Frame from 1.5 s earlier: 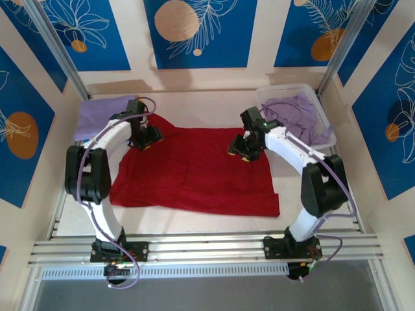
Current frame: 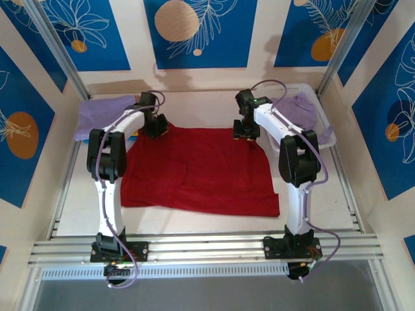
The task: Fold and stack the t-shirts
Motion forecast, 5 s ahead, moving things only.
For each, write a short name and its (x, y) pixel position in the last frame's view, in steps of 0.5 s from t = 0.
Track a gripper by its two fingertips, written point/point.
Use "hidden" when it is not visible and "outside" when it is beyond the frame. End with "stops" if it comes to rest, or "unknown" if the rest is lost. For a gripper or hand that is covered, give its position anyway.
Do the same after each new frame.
red t-shirt: (193, 168) (193, 168) (193, 168) (193, 168) (193, 172) (193, 176) (193, 179) stops
robot's left gripper: (167, 132)/(167, 132) (166, 132)/(167, 131) (167, 132)/(167, 132) (165, 127)/(165, 127) (160, 135)/(160, 135) (155, 149)/(155, 149) (155, 168)/(155, 167) (150, 183)/(157, 180) (146, 174)/(156, 170) (152, 149)/(160, 147) (155, 143)/(163, 142)
robot's right gripper: (237, 138)/(247, 138) (237, 135)/(244, 134) (240, 135)/(241, 134) (244, 134)/(244, 134) (256, 146)/(256, 146) (264, 156)/(265, 156) (269, 166)/(269, 166) (267, 175)/(274, 174) (253, 168)/(261, 166) (233, 170)/(241, 170) (228, 167)/(236, 166)

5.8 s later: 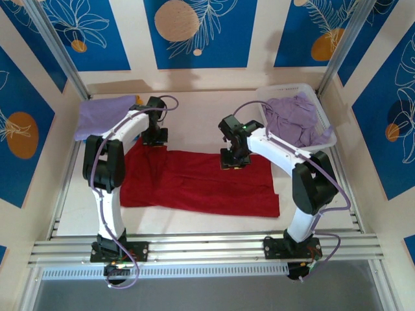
robot's left gripper: (159, 145)/(159, 145) (153, 142)/(153, 142) (141, 154)/(142, 154) (136, 163)/(137, 163) (135, 163)/(135, 163) (135, 165)/(136, 165) (131, 168)/(131, 167) (130, 185)/(130, 185) (126, 185)/(131, 183) (130, 168)/(137, 166) (129, 182)/(136, 179)
robot's right gripper: (226, 168)/(233, 167) (204, 172)/(211, 172) (182, 181)/(189, 180) (155, 194)/(161, 191) (152, 189)/(158, 185) (156, 183)/(156, 183) (159, 185)/(159, 185) (163, 193)/(163, 193) (172, 192)/(178, 189) (184, 180)/(190, 179) (198, 175)/(205, 175)

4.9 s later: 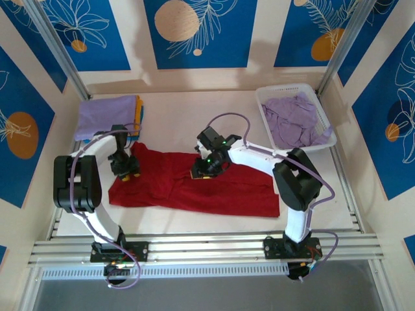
red t-shirt: (193, 181) (193, 181) (193, 181) (193, 181) (199, 182) (212, 184) (216, 178) (221, 172) (221, 171) (222, 170) (212, 163)
robot's left gripper: (130, 178)/(136, 176) (128, 187)/(130, 186) (123, 187)/(130, 185) (126, 187)/(133, 184) (141, 179)/(150, 176) (159, 168)/(167, 165) (174, 133)/(183, 130) (178, 154)/(187, 150) (181, 161)/(190, 157) (181, 151)/(190, 147) (178, 132)/(187, 129)
robot's right gripper: (195, 177)/(201, 176) (214, 161)/(220, 162) (216, 164)/(222, 165) (220, 166)/(226, 167) (231, 172)/(236, 174) (241, 176)/(247, 178) (240, 179)/(246, 181) (240, 183)/(246, 185) (246, 182)/(253, 184) (235, 191)/(242, 192) (215, 192)/(223, 193)

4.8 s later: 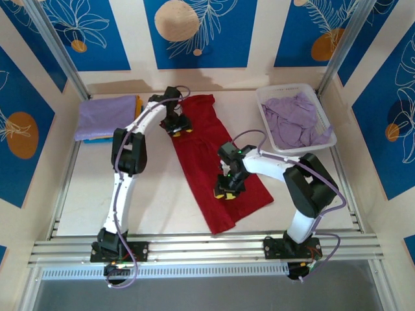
red t-shirt: (213, 163) (212, 163) (207, 167) (203, 168) (203, 162) (203, 161) (203, 161) (203, 161) (203, 161) (203, 160) (203, 155)
robot's left gripper: (180, 135)/(189, 131) (175, 134)/(184, 130) (184, 148)/(193, 144) (184, 145)/(194, 142) (188, 133)/(197, 131) (165, 156)/(177, 154) (166, 206)/(177, 204) (169, 221)/(179, 220) (174, 225)/(181, 224) (180, 223)/(180, 222) (183, 219)/(183, 219)
robot's right gripper: (219, 196)/(226, 197) (223, 190)/(231, 191) (216, 199)/(224, 200) (198, 208)/(206, 210) (209, 194)/(217, 197) (236, 208)/(245, 211) (237, 213)/(245, 216) (235, 218)/(243, 220) (237, 218)/(242, 219) (238, 216)/(238, 216) (236, 218)/(236, 218)

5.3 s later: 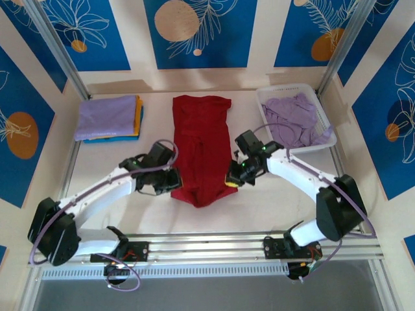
red t-shirt: (203, 152) (203, 141) (202, 138) (202, 136) (203, 135) (203, 134) (203, 136) (204, 144) (206, 159) stops
robot's left gripper: (180, 186)/(180, 186) (180, 149)/(180, 149) (178, 138)/(178, 138) (175, 135)/(176, 134) (173, 130)/(174, 129) (168, 135)/(176, 128) (183, 166)/(192, 161) (181, 178)/(191, 175) (177, 194)/(188, 191) (168, 202)/(178, 199) (173, 202)/(180, 200)
robot's right gripper: (228, 183)/(228, 183) (225, 145)/(225, 146) (227, 138)/(228, 138) (230, 134)/(231, 134) (229, 128)/(231, 130) (228, 131)/(235, 136) (220, 159)/(227, 163) (222, 176)/(229, 180) (233, 194)/(241, 198) (240, 196)/(247, 200) (236, 194)/(242, 198)

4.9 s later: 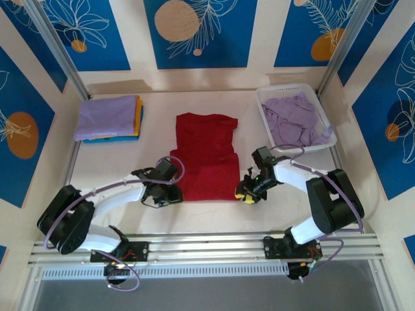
red t-shirt: (206, 159) (206, 159) (207, 159) (210, 175) (211, 176) (210, 166) (209, 157) (210, 148) (211, 144) (206, 152) (196, 173)
robot's left gripper: (173, 201)/(180, 200) (170, 199)/(177, 198) (176, 199)/(176, 199) (177, 213)/(177, 213) (181, 201)/(182, 201) (181, 170)/(181, 170) (184, 137)/(184, 137) (189, 124)/(195, 118) (187, 126)/(196, 119) (186, 158)/(197, 153) (172, 187)/(184, 182)
robot's right gripper: (237, 196)/(244, 200) (236, 195)/(239, 196) (236, 197)/(236, 197) (239, 213)/(239, 213) (243, 202)/(244, 202) (243, 174)/(243, 174) (243, 147)/(243, 148) (237, 124)/(245, 129) (223, 140)/(232, 144) (215, 162)/(224, 166) (216, 179)/(228, 182)

